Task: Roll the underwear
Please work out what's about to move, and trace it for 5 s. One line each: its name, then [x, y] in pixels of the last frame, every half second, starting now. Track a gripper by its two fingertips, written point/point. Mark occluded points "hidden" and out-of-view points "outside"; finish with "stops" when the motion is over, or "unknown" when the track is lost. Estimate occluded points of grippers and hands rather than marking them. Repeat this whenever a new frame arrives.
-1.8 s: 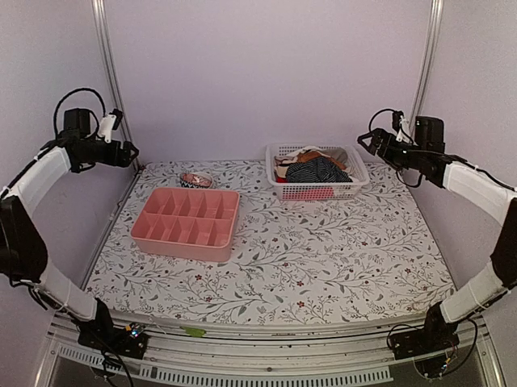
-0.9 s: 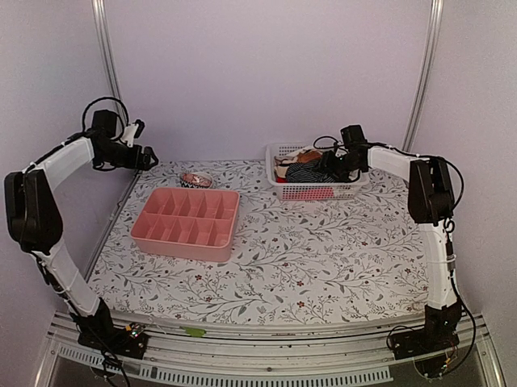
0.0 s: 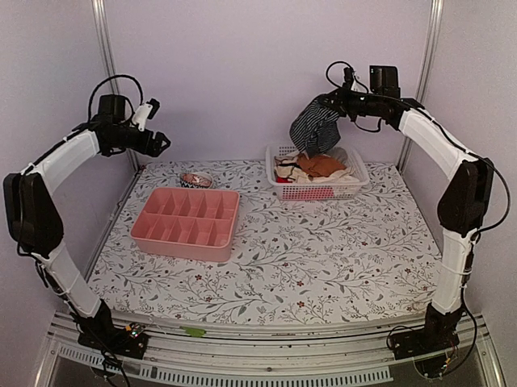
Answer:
dark striped underwear: [315, 127] [328, 220] [333, 253] [333, 255] [333, 256] [333, 257] [327, 254] [322, 251] stops
robot's left gripper: [148, 135]/[170, 144] [177, 134]/[194, 149] [219, 180]/[225, 207] [237, 204]/[240, 227] [273, 237]/[272, 253] [271, 246]/[270, 257] [254, 265]/[253, 271] [256, 244]/[259, 250] [256, 251]/[259, 256] [254, 254]/[258, 259] [260, 257]/[264, 260]
robot's right gripper: [317, 101]/[318, 102] [365, 166]/[375, 185] [330, 226]/[343, 234] [304, 267]/[314, 270] [323, 263]/[333, 266] [345, 275]/[355, 279] [331, 249]/[342, 253] [361, 269]/[375, 280] [361, 263]/[368, 270] [361, 262]/[362, 262] [364, 259]/[364, 259]

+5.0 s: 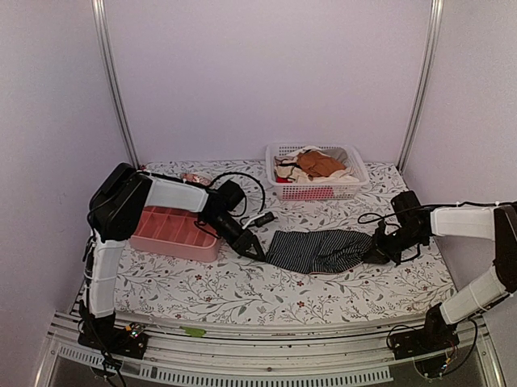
dark striped underwear: [322, 251] [321, 250] [317, 238] [315, 218] [311, 225] [303, 257] [299, 270] [299, 270] [289, 263] stops
robot's left gripper: [260, 257]/[264, 260] [266, 258]/[266, 258] [261, 220]/[261, 220] [258, 199]/[258, 199] [235, 202]/[235, 202] [243, 166]/[248, 167] [244, 208]/[249, 217] [258, 263]/[258, 274] [240, 237]/[241, 247] [247, 242]/[248, 256] [269, 254]/[268, 268]
robot's right gripper: [363, 258]/[364, 259] [362, 244]/[362, 244] [365, 211]/[366, 211] [367, 193]/[367, 193] [375, 210]/[375, 210] [377, 190]/[383, 222] [348, 220]/[359, 233] [333, 242]/[346, 249] [333, 238]/[346, 242] [329, 243]/[338, 245] [338, 245]/[345, 245]

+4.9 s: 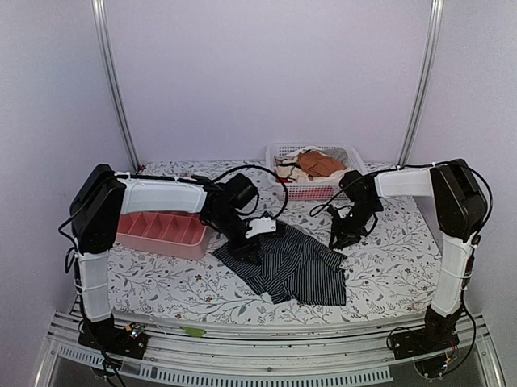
dark striped underwear: [286, 262] [286, 262] [279, 271] [264, 275] [256, 277] [272, 271] [286, 265] stops
robot's left gripper: [259, 251]/[259, 264] [308, 264]/[307, 277] [277, 293]/[273, 303] [237, 267]/[233, 280] [227, 238]/[228, 249] [232, 226]/[234, 237] [252, 206]/[256, 215] [258, 206]/[261, 214] [257, 203]/[261, 209] [254, 203]/[258, 206] [255, 209]/[259, 211]
robot's right gripper: [332, 248]/[339, 248] [347, 240]/[354, 240] [339, 223]/[346, 224] [295, 219]/[301, 221] [259, 239]/[265, 240] [303, 238]/[309, 241] [315, 209]/[325, 214] [330, 213]/[339, 216] [333, 217]/[342, 220] [330, 220]/[339, 225] [329, 225]/[332, 228]

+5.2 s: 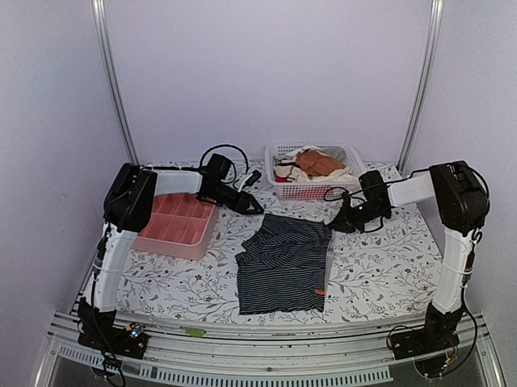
dark striped underwear: [286, 265] [286, 265] [286, 265] [287, 257] [288, 239] [287, 250] [287, 256] stops
robot's left gripper: [258, 210]/[262, 212] [263, 211]/[268, 213] [268, 214]/[269, 215] [262, 204]/[262, 204] [252, 182]/[252, 182] [251, 223]/[251, 223] [251, 248]/[251, 248] [248, 263]/[248, 269] [247, 260]/[247, 271] [251, 267]/[251, 279] [252, 265]/[251, 277]
robot's right gripper: [329, 227]/[331, 228] [330, 227]/[330, 227] [329, 226]/[329, 226] [330, 216]/[330, 217] [324, 191]/[325, 192] [322, 221]/[322, 221] [324, 228]/[324, 228] [328, 240]/[339, 246] [323, 240]/[332, 246] [328, 269]/[336, 275] [323, 267]/[327, 272]

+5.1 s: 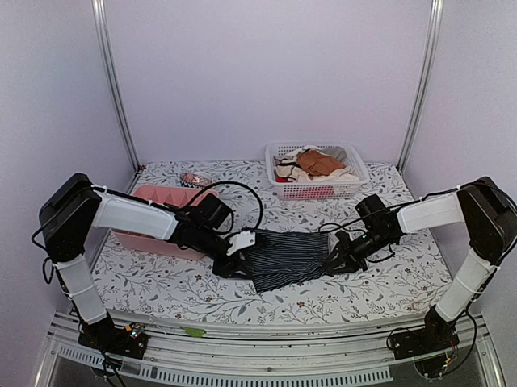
robot's left gripper: [252, 265]/[251, 277] [251, 270]/[251, 281] [253, 271]/[252, 279] [252, 274]/[252, 274] [259, 275]/[259, 275] [260, 289]/[260, 289] [259, 289]/[259, 289] [259, 288]/[259, 288] [259, 285]/[259, 285] [261, 285]/[261, 285] [253, 272]/[250, 284]
robot's right gripper: [323, 267]/[327, 272] [327, 271]/[328, 271] [330, 268]/[330, 268] [331, 264]/[332, 265] [339, 263]/[339, 263] [338, 272]/[338, 272] [330, 266]/[331, 267] [335, 273]/[335, 273] [341, 269]/[341, 270] [341, 269]/[341, 269] [337, 252]/[347, 259]

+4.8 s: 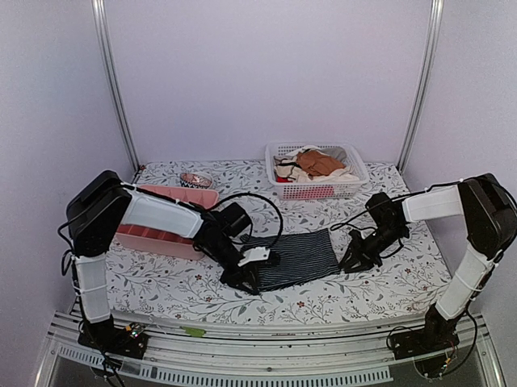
robot's left gripper: [259, 286]/[257, 293] [255, 237]/[256, 249] [253, 248]/[256, 257] [231, 233]/[235, 241] [234, 243]/[237, 248] [232, 246]/[236, 252] [229, 243]/[232, 250] [235, 263]/[239, 269] [241, 259]/[244, 264] [235, 251]/[235, 251] [237, 240]/[237, 240]
robot's right gripper: [339, 266]/[345, 271] [321, 230]/[328, 235] [314, 241]/[319, 245] [318, 236]/[323, 239] [314, 248]/[317, 250] [320, 264]/[321, 265] [322, 261]/[322, 262] [327, 268]/[327, 268] [329, 274]/[330, 274] stops

